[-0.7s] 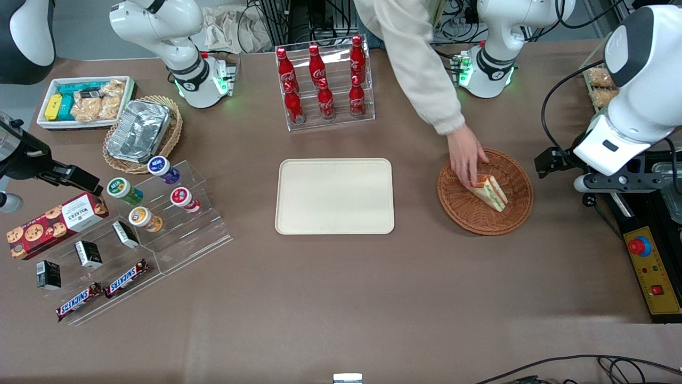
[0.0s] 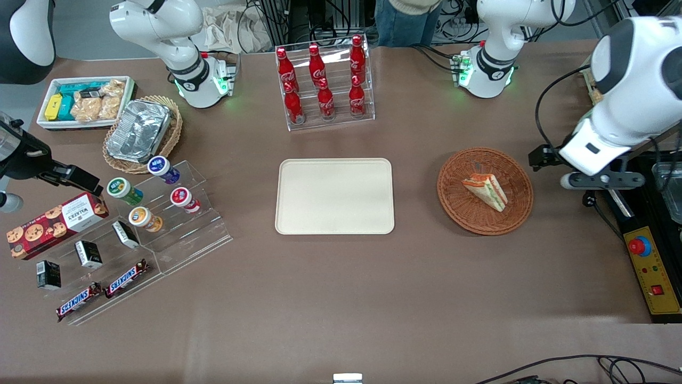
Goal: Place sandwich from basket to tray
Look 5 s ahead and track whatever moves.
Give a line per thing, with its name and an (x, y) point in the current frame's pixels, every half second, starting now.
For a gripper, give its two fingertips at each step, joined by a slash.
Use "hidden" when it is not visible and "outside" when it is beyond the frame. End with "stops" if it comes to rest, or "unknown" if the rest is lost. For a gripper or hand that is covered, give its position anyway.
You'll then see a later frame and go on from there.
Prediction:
wrapped triangular sandwich: (487, 191) (487, 191) (487, 191) (487, 191) (487, 191) (489, 195) (506, 188) (524, 178) (520, 177) (469, 177) (411, 183)
gripper: (536, 169)/(576, 168) (511, 163)/(544, 161) (489, 185)/(517, 174) (478, 192)/(502, 179) (478, 191)/(496, 179) (486, 192)/(490, 189) (503, 191)/(507, 188) (525, 170)/(530, 168) (521, 169)/(527, 167) (466, 163)/(472, 162) (401, 170)/(407, 170)

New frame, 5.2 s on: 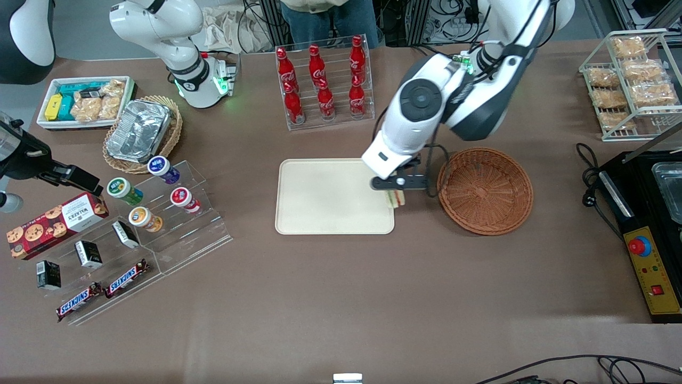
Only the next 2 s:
wrapped triangular sandwich: (392, 186) (382, 196) (373, 205) stops
gripper: (385, 172)/(390, 171) (375, 186)/(380, 186) (370, 192)/(374, 193) (371, 193)/(394, 197) (446, 190)/(482, 196)

